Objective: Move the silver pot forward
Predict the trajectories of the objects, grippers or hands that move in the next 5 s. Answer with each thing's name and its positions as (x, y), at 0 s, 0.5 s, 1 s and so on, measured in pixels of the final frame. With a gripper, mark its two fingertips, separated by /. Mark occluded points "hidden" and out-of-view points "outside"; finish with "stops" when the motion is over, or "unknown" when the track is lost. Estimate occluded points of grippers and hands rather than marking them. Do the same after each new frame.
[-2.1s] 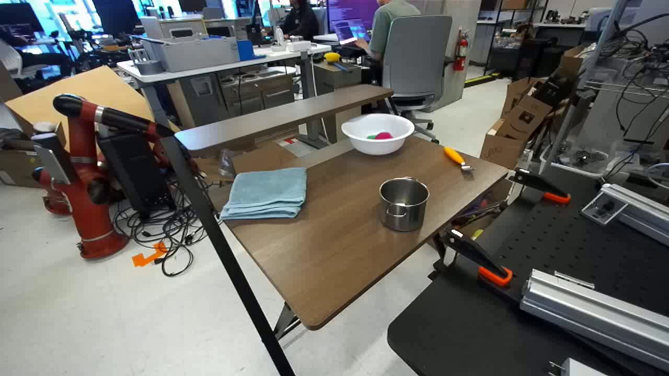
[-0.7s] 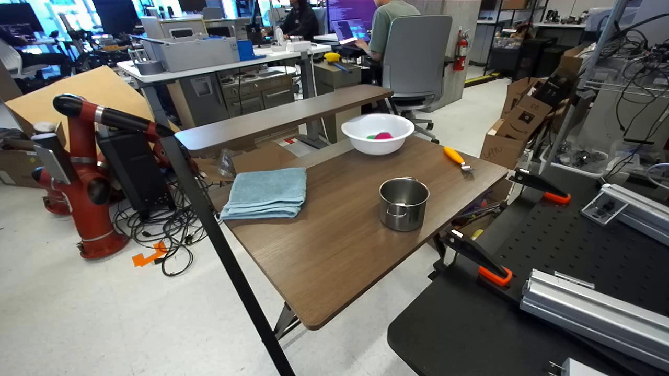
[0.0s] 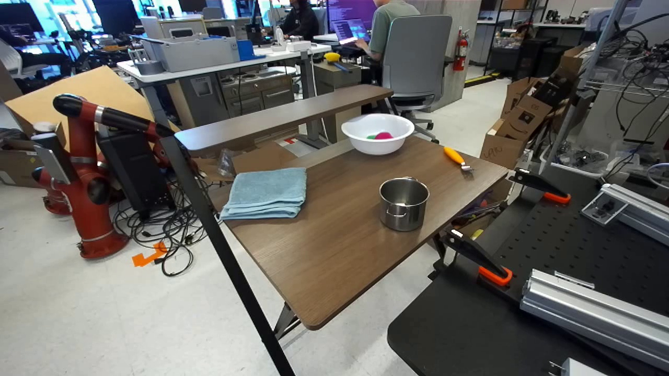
gripper: outside outside outside outside outside outside (609, 12)/outside (560, 82)/(522, 81) (522, 144)/(484, 152) (489, 183)/(453, 196) (466, 205)/(434, 222)

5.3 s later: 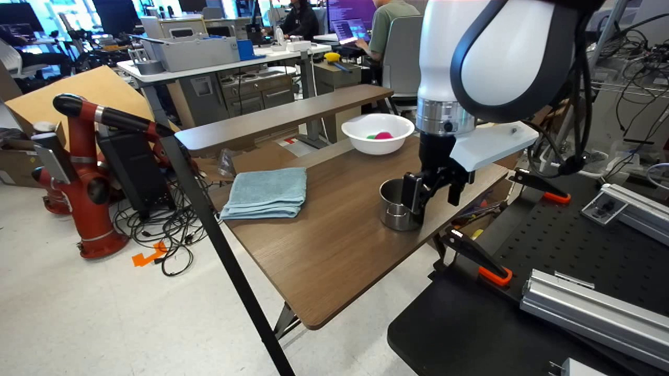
silver pot: (403, 204) (397, 195) (391, 190) (384, 186) (376, 181) (372, 179) stops
gripper: (452, 204)/(420, 222) (432, 189)/(400, 204) (419, 178)/(387, 192) (410, 179)/(378, 193) (396, 167)/(364, 179) (386, 156)/(353, 166) (384, 160)/(351, 170) (384, 160)/(351, 170) (394, 160)/(360, 170) (424, 177)/(390, 190) (413, 174)/(379, 186)

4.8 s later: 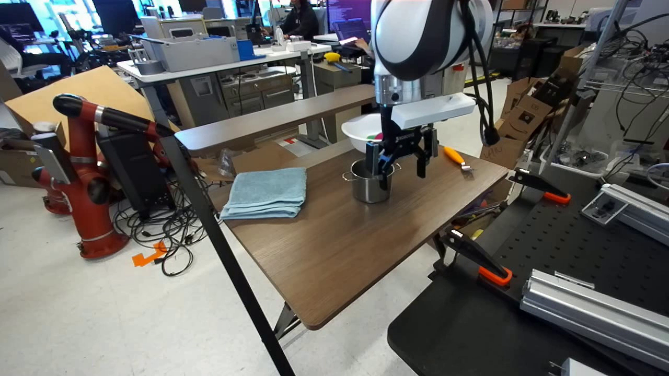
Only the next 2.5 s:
silver pot: (372, 179) (368, 176) (356, 170) (344, 164) stops
gripper: (420, 177)/(386, 189) (404, 175)/(370, 186) (389, 173)/(357, 182) (372, 160)/(340, 168) (366, 158)/(333, 165) (363, 152)/(329, 158)

